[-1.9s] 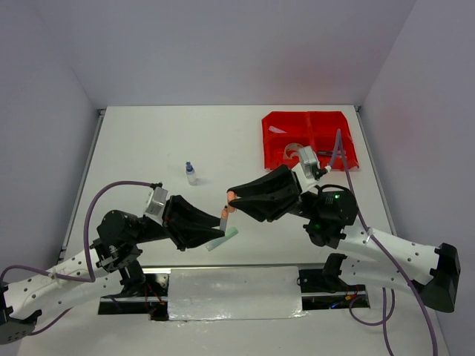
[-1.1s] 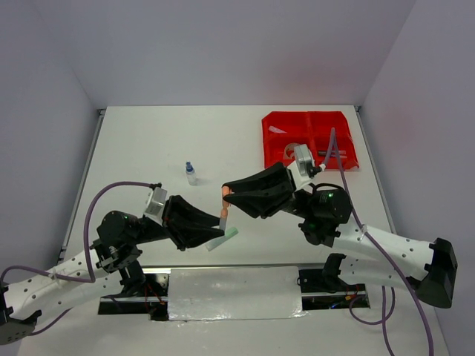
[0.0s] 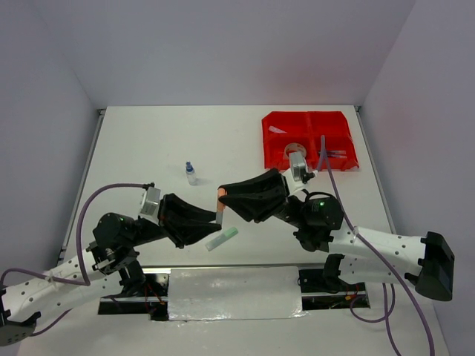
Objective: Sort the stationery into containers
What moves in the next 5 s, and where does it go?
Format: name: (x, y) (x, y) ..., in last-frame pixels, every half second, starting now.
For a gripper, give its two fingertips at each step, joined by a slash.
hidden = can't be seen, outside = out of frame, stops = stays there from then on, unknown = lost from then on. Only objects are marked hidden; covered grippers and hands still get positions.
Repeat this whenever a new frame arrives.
orange highlighter: (220, 213) (221, 214) (221, 219) (219, 216) (219, 211) (220, 206) (216, 203) (214, 206) (217, 209) (221, 213) (220, 214)
orange highlighter cap: (222, 199) (223, 202) (223, 208) (221, 206) (219, 202) (220, 197) (216, 195) (213, 196) (217, 200) (222, 203) (221, 205)
robot's left gripper: (220, 216)/(220, 224) (221, 215)/(222, 224) (222, 220)/(222, 229) (220, 219)/(220, 228) (220, 218)/(219, 227) (221, 210)/(221, 220) (227, 209)/(228, 219) (224, 210)/(225, 221) (226, 216)/(226, 227) stops
robot's right gripper: (219, 196)/(219, 188) (220, 199)/(220, 191) (222, 210)/(221, 200) (221, 228)/(217, 198) (210, 218)/(209, 199) (210, 211)/(209, 201) (206, 209)/(206, 200) (209, 222)/(208, 188) (206, 214)/(209, 180) (206, 212)/(208, 181) (204, 201)/(205, 192)

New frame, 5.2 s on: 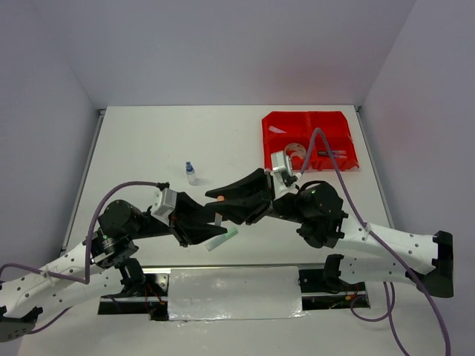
orange highlighter: (219, 214) (220, 217) (215, 223) (215, 223) (224, 217) (228, 210) (226, 208) (234, 192) (255, 160) (284, 132) (285, 127)
orange highlighter cap: (220, 205) (222, 208) (218, 214) (218, 213) (228, 208) (232, 203) (229, 200) (239, 183) (247, 160) hidden hidden
robot's left gripper: (226, 219)/(226, 229) (225, 221)/(225, 232) (217, 229)/(219, 238) (215, 228)/(217, 236) (228, 221)/(229, 231) (231, 215)/(232, 225) (230, 212)/(231, 222) (232, 209)/(234, 222) (181, 178)/(207, 182) (157, 194)/(183, 202) (161, 196)/(187, 205)
robot's right gripper: (205, 202)/(205, 193) (207, 208)/(206, 200) (205, 215)/(204, 209) (206, 214)/(205, 208) (214, 210)/(216, 198) (224, 214)/(230, 193) (221, 219)/(224, 196) (218, 208)/(219, 200) (286, 135)/(292, 137) (301, 115)/(304, 120) (292, 120)/(294, 125)

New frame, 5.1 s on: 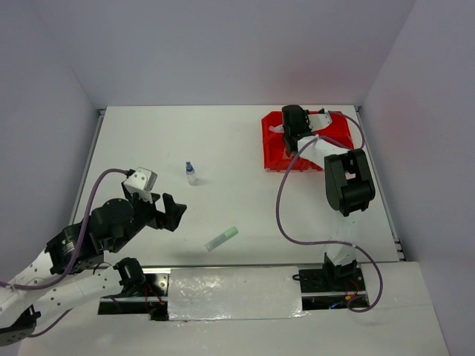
green highlighter: (222, 239) (222, 239) (222, 239) (222, 239) (222, 239) (222, 239) (222, 239) (222, 239) (223, 239) (225, 238) (250, 174)
robot's left gripper: (160, 196)/(185, 205) (159, 196)/(185, 205) (159, 196)/(185, 205) (159, 196)/(185, 205) (159, 196)/(185, 205) (153, 195)/(180, 202) (95, 200)/(123, 185) (92, 201)/(119, 185) (92, 201)/(119, 185) (94, 204)/(121, 188) (103, 201)/(130, 189)
robot's right gripper: (291, 120)/(294, 125) (290, 119)/(293, 124) (289, 119)/(292, 124) (287, 116)/(290, 121) (285, 112)/(292, 124) (277, 98)/(294, 115) (238, 164)/(258, 181) (223, 224)/(240, 237) (220, 233)/(233, 243) (227, 238)/(230, 241) (246, 152)/(248, 158)

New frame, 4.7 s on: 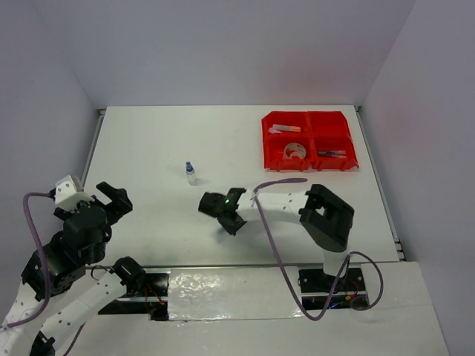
green highlighter: (229, 225) (265, 139) (280, 125) (282, 127) (285, 129) hidden (285, 129) stops
clear bottle with blue cap: (191, 174) (191, 174) (191, 174) (191, 174) (191, 174) (191, 174) hidden hidden (191, 174) (200, 184) (212, 197)
robot's left gripper: (96, 204)/(123, 189) (105, 200)/(133, 189) (114, 196)/(142, 188) (120, 194)/(149, 188) (122, 194)/(150, 188) (147, 193)/(174, 189) (173, 178)/(196, 177) (179, 162)/(197, 160) (187, 166)/(191, 165) (189, 168)/(195, 168) (214, 182)/(218, 183)
robot's right gripper: (228, 222)/(232, 226) (266, 124)/(267, 130) (283, 121)/(285, 126) (285, 114)/(288, 125) (283, 108)/(293, 128) (245, 143)/(267, 149) (255, 184)/(275, 184) (254, 185)/(274, 184) (253, 186)/(273, 184) (245, 194)/(263, 184) (226, 203)/(238, 187)

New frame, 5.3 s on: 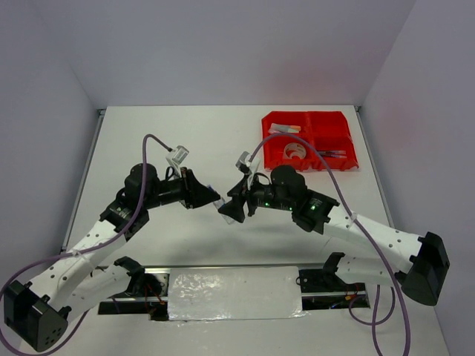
clear bottle with blue cap: (220, 205) (220, 205) (235, 190) (270, 160) (297, 145) (323, 129) (330, 124) (329, 123) (327, 123) (325, 126) hidden
robot's left gripper: (216, 194)/(219, 195) (216, 194)/(219, 196) (195, 176)/(213, 176) (145, 179)/(170, 176) (112, 206)/(139, 206) (107, 204)/(133, 202) (109, 199)/(136, 196) (114, 195)/(141, 192) (114, 194)/(141, 191) (115, 194)/(142, 192) (116, 188)/(144, 181)
robot's right gripper: (218, 210)/(226, 195) (216, 212)/(220, 204) (221, 199)/(227, 194) (284, 151)/(291, 154) (316, 127)/(320, 134) (330, 119)/(331, 127) (328, 122)/(328, 130) (328, 119)/(328, 127) (327, 119)/(328, 126) (327, 109)/(326, 128) (316, 96)/(329, 113)

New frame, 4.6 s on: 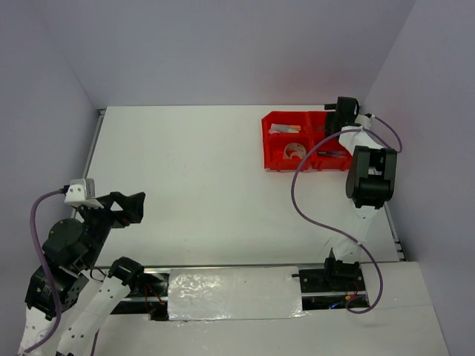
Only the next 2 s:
robot's left gripper: (115, 194)/(142, 192) (117, 187)/(146, 180) (105, 185)/(132, 173) stops
robot's right gripper: (326, 109)/(326, 128) (311, 98)/(327, 114) (310, 149)/(338, 152) (318, 179)/(346, 179) (317, 179)/(344, 179)

